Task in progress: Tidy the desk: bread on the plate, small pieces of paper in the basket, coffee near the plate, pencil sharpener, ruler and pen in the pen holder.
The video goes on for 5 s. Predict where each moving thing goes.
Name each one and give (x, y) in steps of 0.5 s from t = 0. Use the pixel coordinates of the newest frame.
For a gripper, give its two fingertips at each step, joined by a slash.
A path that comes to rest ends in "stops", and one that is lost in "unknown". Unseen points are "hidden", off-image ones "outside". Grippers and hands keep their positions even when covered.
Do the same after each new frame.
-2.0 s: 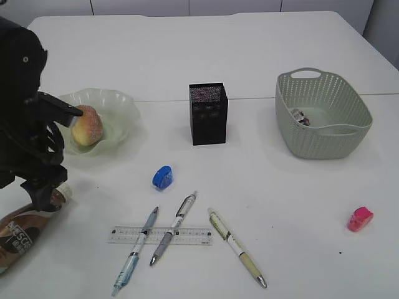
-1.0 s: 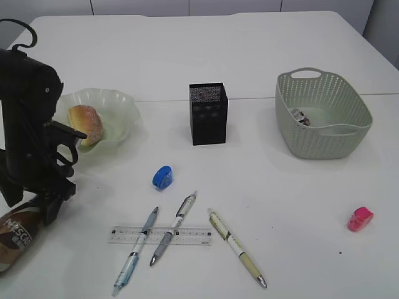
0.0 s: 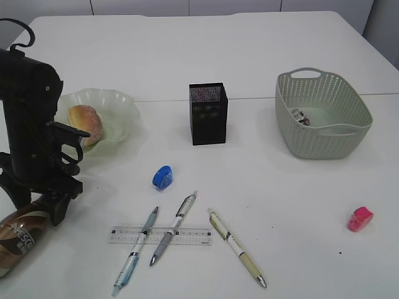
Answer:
brown Nescafe coffee bottle: (20, 234) (20, 234) (20, 234) (22, 232) (25, 230) (27, 206) (35, 171) (40, 153) (42, 142) (46, 136) (54, 152)
robot's left gripper: (23, 210)/(53, 223) (24, 214)/(53, 226) (24, 214)/(52, 226) (29, 218)/(46, 226) (30, 217)/(42, 223) (42, 173)/(56, 177) (36, 155)/(51, 159) (26, 125)/(42, 124) (35, 111)/(50, 112) (43, 118)/(58, 119) (52, 135)/(67, 136)

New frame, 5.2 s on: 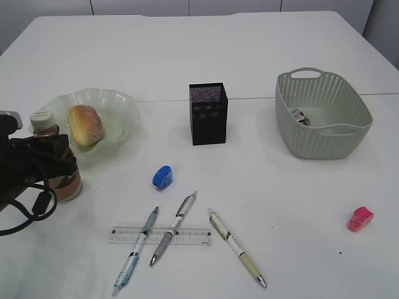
robot's left gripper: (56, 143)/(70, 143) (56, 143)/(70, 142) (50, 138)/(75, 137) (39, 112)/(67, 112) (21, 92)/(51, 94) outside/(26, 101) outside outside outside stops
robot's right gripper: outside outside outside outside outside outside outside outside outside (397, 146)/outside (376, 157)/outside

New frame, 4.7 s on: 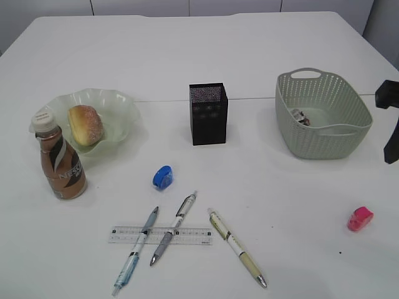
robot's right gripper: (389, 155)/outside (368, 167)/(395, 174) (359, 194)/(385, 203) (359, 196)/(384, 207) (361, 196)/(385, 209) (351, 205)/(374, 218) (356, 203)/(379, 217) (354, 216)/(376, 229) stops

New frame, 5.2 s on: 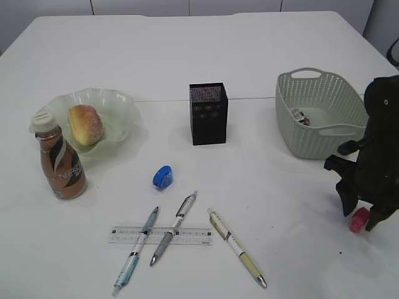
pink pencil sharpener: (360, 220) (356, 218) (352, 213) (332, 200) (309, 147) (267, 91) (219, 78) (221, 71) (216, 75) (205, 79) (205, 86)
robot's right gripper: (352, 215)/(373, 228) (354, 217)/(367, 225) (348, 214)/(361, 219) (325, 200)/(338, 201) (298, 144)/(308, 143) (266, 68)/(275, 68) (215, 75)/(222, 73) (217, 70)/(224, 67) (211, 76)/(219, 73) (202, 86)/(209, 83) (202, 88)/(210, 85)

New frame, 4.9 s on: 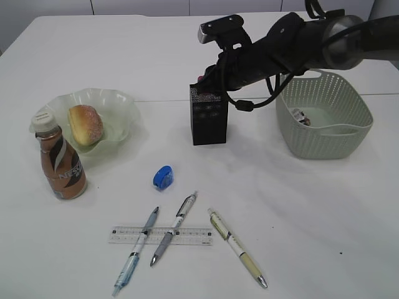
pink pencil sharpener: (205, 83) (207, 98) (208, 112) (209, 118) hidden hidden hidden hidden (209, 118) stops
robot's right gripper: (202, 88)/(209, 85) (200, 91)/(211, 85) (191, 88)/(204, 82) (187, 27)/(202, 22) (238, 69)/(258, 67) (215, 124)/(237, 123) (185, 158)/(210, 160) (165, 147)/(192, 153) (153, 144)/(180, 152) (155, 152)/(182, 157) (153, 161)/(179, 166)

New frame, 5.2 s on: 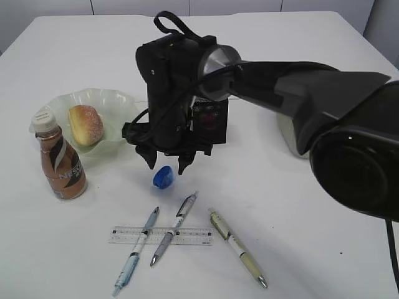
blue pencil sharpener: (163, 177) (163, 177) (163, 177) (163, 177) (163, 177) (165, 176) (165, 170) (168, 140) (173, 113) hidden hidden
robot's right gripper: (155, 165)/(180, 170) (152, 175)/(177, 180) (151, 171)/(176, 176) (152, 177)/(177, 183) (153, 177)/(176, 182) (160, 178)/(171, 180) (160, 179)/(171, 179) (156, 146)/(166, 142) (177, 87)/(187, 82) outside outside

